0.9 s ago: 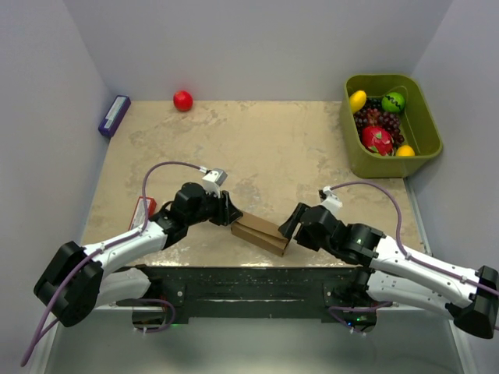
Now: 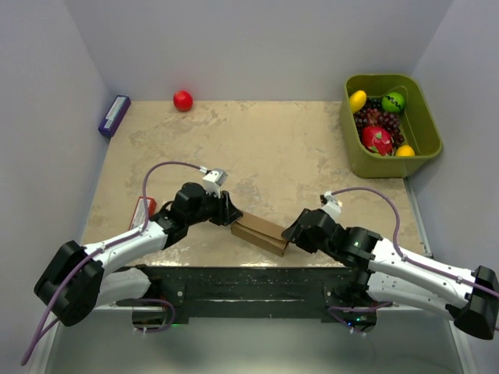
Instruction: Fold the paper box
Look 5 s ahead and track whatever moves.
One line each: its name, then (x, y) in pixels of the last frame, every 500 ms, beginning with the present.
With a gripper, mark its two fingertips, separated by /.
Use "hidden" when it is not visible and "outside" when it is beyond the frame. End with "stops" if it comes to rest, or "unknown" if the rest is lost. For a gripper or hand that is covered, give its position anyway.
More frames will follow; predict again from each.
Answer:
brown cardboard box: (260, 233) (260, 233) (258, 234) (258, 234) (259, 234) (259, 235) (258, 236) (257, 237) (255, 237) (257, 230) (264, 216)
robot's left gripper: (235, 211)/(242, 214) (235, 211)/(242, 214) (224, 213)/(241, 218) (220, 215)/(233, 218) (230, 219)/(233, 220) (230, 220)/(232, 221) (229, 220)/(231, 221) (229, 220)/(231, 221) (229, 220)/(231, 221) (231, 215)/(233, 215) (237, 203)/(238, 204)
robot's right gripper: (283, 234)/(292, 239) (284, 237)/(289, 240) (284, 237)/(288, 239) (284, 237)/(288, 239) (286, 238)/(289, 240) (289, 237)/(296, 241) (291, 237)/(306, 244) (278, 241)/(293, 248) (275, 247)/(284, 252) (275, 242)/(282, 245) (282, 228)/(289, 229)

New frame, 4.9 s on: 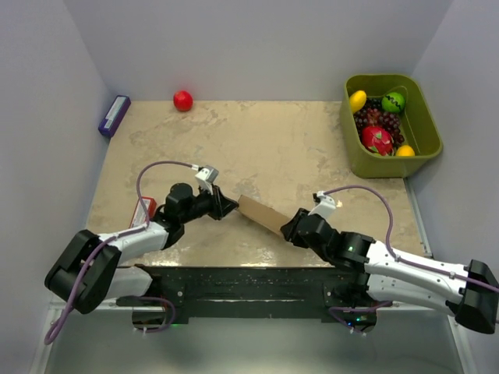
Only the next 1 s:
robot's left gripper: (237, 203)/(238, 204) (222, 205)/(238, 214) (200, 175)/(222, 179)
robot's right gripper: (282, 228)/(289, 230) (274, 226)/(293, 228) (274, 196)/(299, 198)

